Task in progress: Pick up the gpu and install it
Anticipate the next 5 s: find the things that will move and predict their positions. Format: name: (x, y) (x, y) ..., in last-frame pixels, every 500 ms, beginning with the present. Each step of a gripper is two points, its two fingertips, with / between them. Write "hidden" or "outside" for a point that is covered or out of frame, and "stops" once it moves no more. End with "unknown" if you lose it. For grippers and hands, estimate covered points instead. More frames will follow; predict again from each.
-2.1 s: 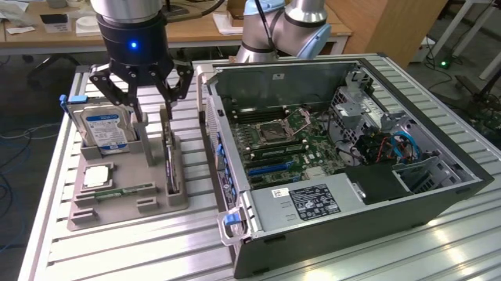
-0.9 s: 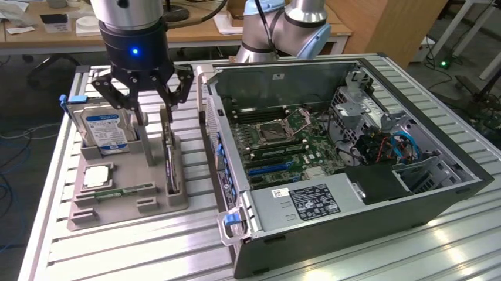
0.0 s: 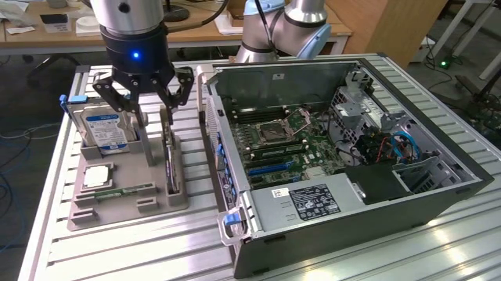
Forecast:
gripper: (169, 123)/(143, 126) (169, 124)/(143, 127) (169, 126)/(144, 128) (170, 127)/(144, 130) (170, 128)/(144, 131) (170, 129)/(144, 132) (170, 131)/(145, 134) (171, 132)/(145, 135) stops

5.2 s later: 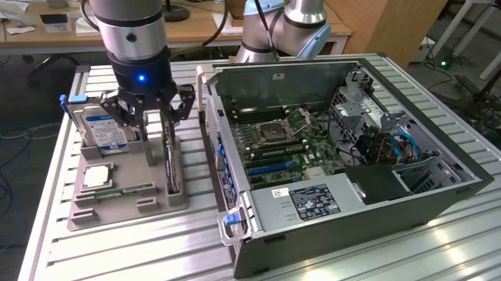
gripper: (171, 136)/(146, 139) (171, 137)/(147, 140) (172, 139)/(147, 142) (173, 141)/(148, 144) (173, 144)/(149, 147) (175, 146)/(151, 149) (176, 148)/(152, 151) (177, 150)/(154, 153) (178, 152)/(155, 156) (179, 154)/(156, 157) (180, 156)/(158, 159)

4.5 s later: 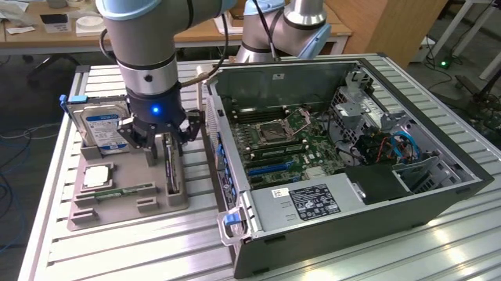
gripper: (179, 154)/(156, 157) (180, 156)/(158, 159) (183, 156)/(160, 159) (184, 157)/(162, 160) (184, 159)/(162, 162) (184, 160)/(162, 163) (183, 162)/(161, 165) (181, 164)/(159, 167) stops

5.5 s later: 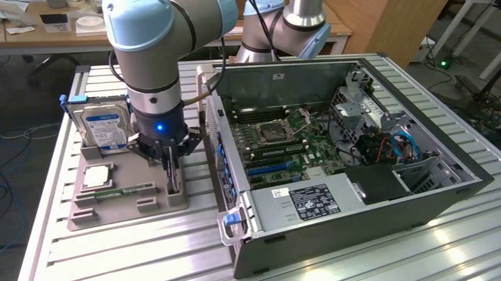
graphics card: (169, 152) (169, 152) (169, 152) (169, 152) (169, 150) (168, 148) (167, 145) (167, 143) (166, 141) stops
gripper: (175, 167)/(166, 168) (175, 167)/(166, 168) (175, 167)/(166, 168) (175, 167)/(166, 168) (175, 165)/(166, 166) (175, 162)/(166, 163) (174, 160)/(165, 161) (174, 157)/(165, 158) (173, 155)/(164, 157) stops

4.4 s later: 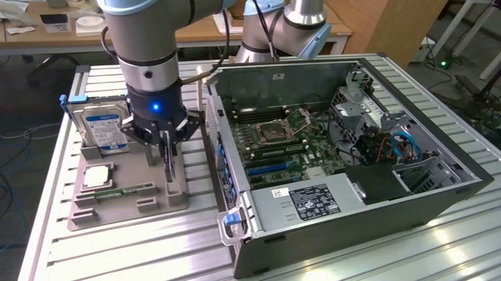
graphics card: (166, 139) (165, 137) (165, 136) (165, 135) (165, 134) (165, 133) (165, 132) stops
gripper: (173, 154)/(164, 155) (173, 152)/(163, 153) (173, 151)/(163, 152) (173, 150)/(163, 151) (172, 149)/(163, 150) (172, 148)/(163, 149) (172, 147)/(162, 148) stops

